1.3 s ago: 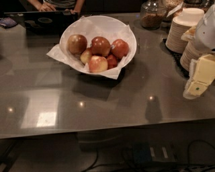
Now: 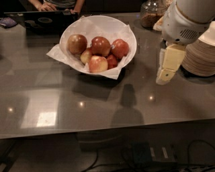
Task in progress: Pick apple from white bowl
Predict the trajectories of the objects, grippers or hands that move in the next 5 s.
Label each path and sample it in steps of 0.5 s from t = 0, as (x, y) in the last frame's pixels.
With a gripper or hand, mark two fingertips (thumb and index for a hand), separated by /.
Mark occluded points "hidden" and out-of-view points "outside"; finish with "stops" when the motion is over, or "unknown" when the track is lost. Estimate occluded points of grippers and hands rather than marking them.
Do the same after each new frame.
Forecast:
robot gripper: (160, 83)/(154, 28) (153, 80)/(148, 27) (145, 77)/(141, 26) (128, 66)/(126, 17) (115, 56)/(114, 9) (110, 54)/(111, 8) (100, 51)/(101, 6) (95, 49)/(95, 6) (89, 49)/(89, 8) (86, 54)/(85, 18) (84, 57)/(83, 23)

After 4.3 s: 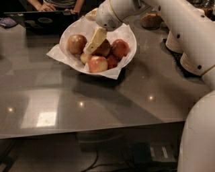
brownish red apple: (77, 44) (77, 44) (77, 44) (77, 44) (77, 44) (78, 43) (78, 43) (78, 42) (79, 42) (81, 41) (87, 34)
robot gripper: (86, 52)/(86, 17) (84, 56)/(84, 21) (81, 55)/(80, 23) (78, 53)/(77, 23) (77, 53)/(76, 26) (76, 53)/(75, 28) (75, 52)/(75, 31) (75, 52)/(74, 33) (76, 52)/(75, 32) (77, 51)/(77, 32) (84, 45)/(84, 24)
human hand on the left: (55, 6)/(55, 10) (54, 5)/(54, 9) (54, 5)/(55, 9) (55, 6)/(56, 10) (55, 5)/(55, 10) (54, 3)/(53, 7) (53, 2)/(51, 4) outside outside (56, 6)/(57, 10) (55, 5)/(54, 10)
human hand on the right: (65, 10)/(71, 13) (65, 10)/(71, 13) (65, 10)/(71, 13) (65, 10)/(71, 13) (65, 10)/(71, 13) (64, 7)/(68, 11) (62, 4)/(65, 8) outside outside (64, 10)/(69, 11) (63, 10)/(68, 11)

